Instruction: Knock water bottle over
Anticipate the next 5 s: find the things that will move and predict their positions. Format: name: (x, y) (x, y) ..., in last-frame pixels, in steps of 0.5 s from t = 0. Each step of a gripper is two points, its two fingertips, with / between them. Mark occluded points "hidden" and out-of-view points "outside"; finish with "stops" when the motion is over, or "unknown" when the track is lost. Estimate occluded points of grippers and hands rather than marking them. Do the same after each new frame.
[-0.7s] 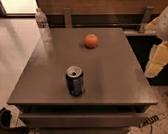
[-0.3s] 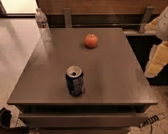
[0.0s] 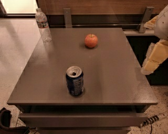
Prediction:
robot gripper: (144, 72)/(144, 26) (120, 59)/(132, 21) (93, 43)/(113, 14) (82, 34)/(107, 7) (77, 31)/(102, 5) (71, 31)/(96, 6) (57, 30)/(81, 8) (48, 30)/(71, 11) (43, 30)/(65, 14) (39, 30)/(61, 15) (35, 28)/(54, 15)

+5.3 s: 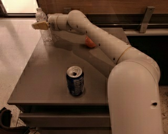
clear plastic water bottle: (43, 26) (43, 26) (42, 26) (43, 26) (48, 22) (52, 19) (54, 21) (55, 29) (57, 36) (56, 42) (53, 46)
robot gripper: (33, 26)/(48, 15) (34, 25)/(46, 17) (35, 25)/(43, 18) (37, 24)/(43, 18) (42, 20)/(47, 15) (46, 17)/(50, 12) (47, 19)/(51, 13) (48, 27)/(51, 21) (49, 36)/(52, 29) (48, 42)/(51, 35) (45, 48)/(48, 41)

